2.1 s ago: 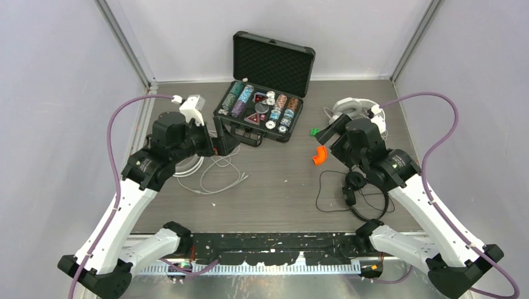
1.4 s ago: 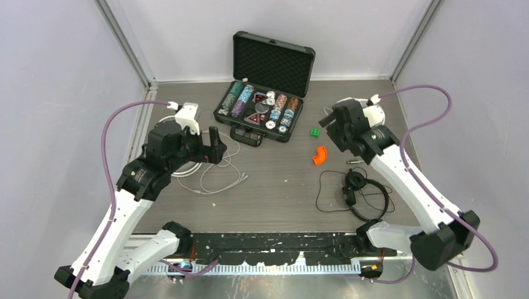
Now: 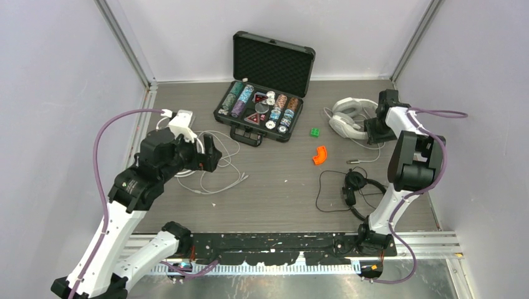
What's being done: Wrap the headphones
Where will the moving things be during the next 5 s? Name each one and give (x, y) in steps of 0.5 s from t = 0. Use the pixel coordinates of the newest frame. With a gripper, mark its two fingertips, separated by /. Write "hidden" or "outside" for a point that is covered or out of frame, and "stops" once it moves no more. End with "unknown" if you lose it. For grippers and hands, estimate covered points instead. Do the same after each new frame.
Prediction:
white headphones: (355, 118) (347, 99) (338, 80) (316, 99) (292, 125) (271, 148) (269, 150) (268, 152) (262, 141) (257, 130) (254, 132)
white headphone cable: (362, 146) (352, 141) (342, 136) (336, 141) (330, 148) (326, 154) stops
robot's left gripper: (195, 147)/(221, 153) (197, 150)/(223, 155) (200, 151)/(225, 154) (202, 132)/(228, 137) (216, 103)/(240, 112) (227, 101)/(251, 120) (245, 109)/(266, 127) (254, 118)/(257, 120) (237, 115)/(240, 116) (228, 114)/(232, 114) (223, 117)/(226, 117)
robot's right gripper: (367, 133)/(369, 143) (375, 133)/(376, 135) (364, 93)/(367, 94) (355, 76)/(357, 76) (309, 106)/(312, 104) (288, 126)/(290, 124) (288, 132)/(290, 131) (287, 130)/(290, 129) (290, 116)/(308, 120) (270, 130)/(290, 130) (267, 133)/(283, 132)

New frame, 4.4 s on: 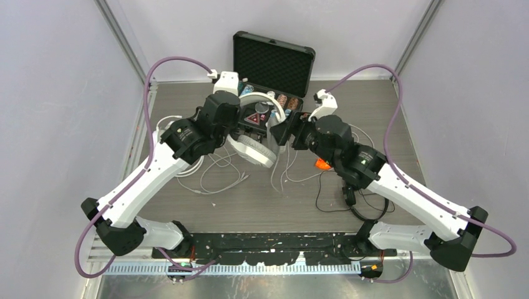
white headphones: (257, 130) (254, 132) (251, 135) (247, 145) (242, 156) (244, 157) (245, 158) (235, 145) (229, 121) (235, 123) (238, 128)
white headphone cable: (321, 155) (324, 154) (327, 153) (327, 153) (327, 154) (327, 154) (327, 154) (326, 153) (329, 146) stops
robot's left gripper: (228, 114)/(232, 114) (223, 117)/(226, 117) (218, 124)/(237, 125) (210, 128)/(235, 134) (216, 133)/(232, 141) (219, 137)/(227, 142) (220, 140)/(221, 141) (206, 131)/(208, 132) (191, 106)/(194, 107) (202, 113)/(204, 113) (204, 118)/(206, 118)
robot's right gripper: (271, 129)/(291, 130) (265, 133)/(283, 132) (273, 139)/(284, 137) (265, 148)/(275, 145) (265, 153)/(275, 150) (266, 155)/(276, 151) (266, 157)/(276, 153) (267, 155)/(285, 144) (273, 171)/(286, 153) (272, 176)/(282, 153) (275, 180)/(283, 156)

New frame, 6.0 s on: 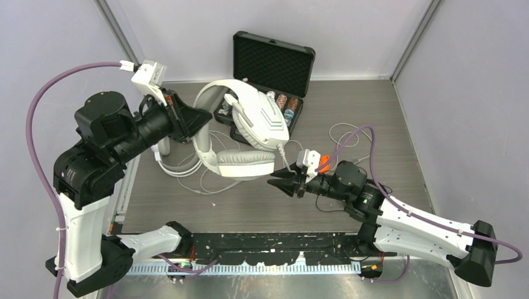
white headphones: (241, 129) (250, 150) (253, 178) (252, 179) (241, 164) (238, 163) (235, 162) (234, 151) (236, 133) (237, 119) (237, 115)
white headphone cable: (336, 151) (328, 163) (329, 160) (322, 161) (309, 168) (308, 170) (308, 171) (305, 174) (303, 170) (304, 167) (302, 165)
robot's left gripper: (209, 112)/(211, 113) (230, 126)/(231, 127) (241, 153)/(242, 154) (236, 155)/(238, 156) (218, 140)/(219, 142) (225, 140)/(226, 142) (218, 136)/(220, 138) (212, 128)/(214, 130) (205, 124)/(207, 124) (204, 119)/(206, 119) (203, 119)/(205, 118)
robot's right gripper: (268, 180)/(270, 173) (254, 164)/(254, 164) (255, 138)/(255, 138) (265, 132)/(265, 132) (271, 142)/(271, 142) (275, 149)/(275, 149) (276, 161)/(276, 161) (252, 151)/(253, 150) (242, 142)/(243, 142) (240, 143)/(242, 142) (235, 151)/(235, 150)

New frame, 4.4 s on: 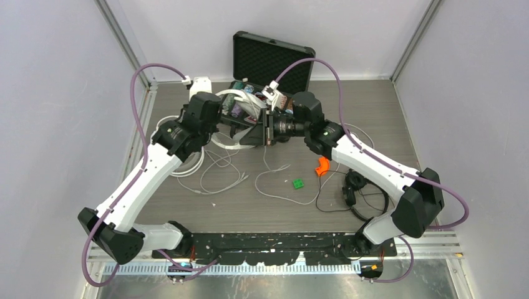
white headphones: (237, 120) (237, 115) (237, 111) (236, 107) (236, 103) (236, 99) (236, 96) (247, 112) (249, 141) (245, 161) (237, 158)
robot's left gripper: (204, 120)/(206, 120) (203, 119)/(204, 118) (203, 120)/(205, 120) (205, 120)/(206, 119) (209, 119)/(210, 118) (208, 115)/(210, 114) (207, 113)/(208, 111) (218, 121)/(220, 120) (228, 134)/(230, 135) (233, 131)/(234, 133) (236, 123)/(236, 125)
robot's right gripper: (240, 143)/(242, 142) (235, 151)/(236, 149) (231, 150)/(231, 150) (239, 161)/(240, 159) (243, 171)/(247, 164) (237, 167)/(242, 156) (241, 156)/(244, 152) (253, 138)/(255, 137) (258, 137)/(259, 137) (266, 159)/(266, 158) (272, 171)/(272, 171)

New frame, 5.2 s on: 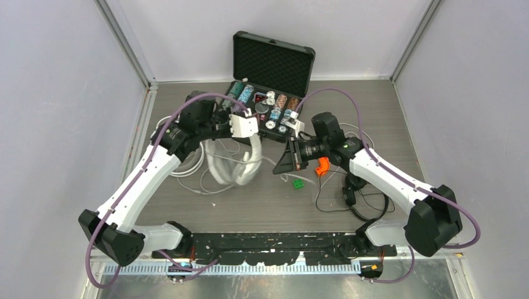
white headphones: (233, 156) (231, 158) (230, 154) (231, 148) (232, 137) (237, 127) (239, 118) (244, 113) (245, 108) (245, 103) (243, 98)
white headphone cable: (296, 163) (296, 163) (295, 158) (288, 156) (288, 153) (288, 151) (288, 148) (289, 149) (291, 146) (293, 142) (293, 138)
robot's left gripper: (231, 120)/(231, 122) (226, 124)/(226, 126) (212, 126)/(213, 127) (205, 129)/(207, 130) (202, 128)/(204, 128) (203, 124)/(205, 124) (202, 121)/(204, 121) (207, 119)/(209, 118) (211, 117)/(213, 117) (214, 114)/(216, 114) (217, 110)/(219, 110)
robot's right gripper: (274, 172)/(275, 172) (269, 163)/(269, 163) (258, 150)/(258, 150) (244, 147)/(246, 148) (245, 151)/(247, 152) (248, 151)/(251, 151) (246, 152)/(250, 150) (252, 153)/(257, 147) (257, 159)/(262, 146) (258, 158)/(264, 141) (258, 156)/(258, 154)

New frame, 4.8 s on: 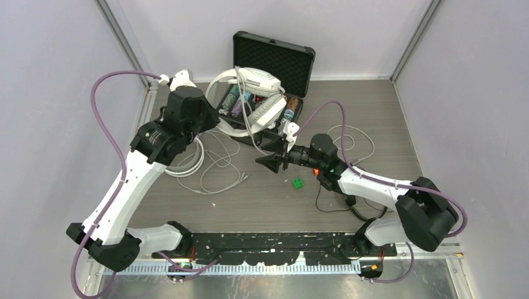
white headphones: (245, 102) (239, 89) (240, 84) (238, 83) (239, 83) (240, 85) (239, 93) (243, 102) (248, 128) (239, 150) (234, 156)
white headphone cable: (293, 140) (293, 134) (291, 134) (291, 135) (292, 134) (292, 133) (291, 135) (295, 139) (301, 147) (295, 151) (287, 156)
robot's left gripper: (215, 113)/(217, 112) (212, 105)/(213, 104) (212, 100)/(213, 99) (212, 97)/(214, 96) (208, 99)/(209, 97) (218, 106)/(219, 104) (221, 112)/(222, 110) (222, 111)/(223, 111) (231, 124)/(232, 124) (219, 128)/(220, 130) (217, 128)/(219, 129)
robot's right gripper: (256, 159)/(260, 148) (258, 154)/(258, 153) (255, 159)/(255, 158) (255, 160)/(255, 160) (254, 161)/(254, 160) (259, 150)/(260, 148) (256, 159)/(259, 152) (262, 155)/(263, 154) (268, 142)/(268, 142) (271, 133)/(272, 132) (272, 147)/(272, 146)

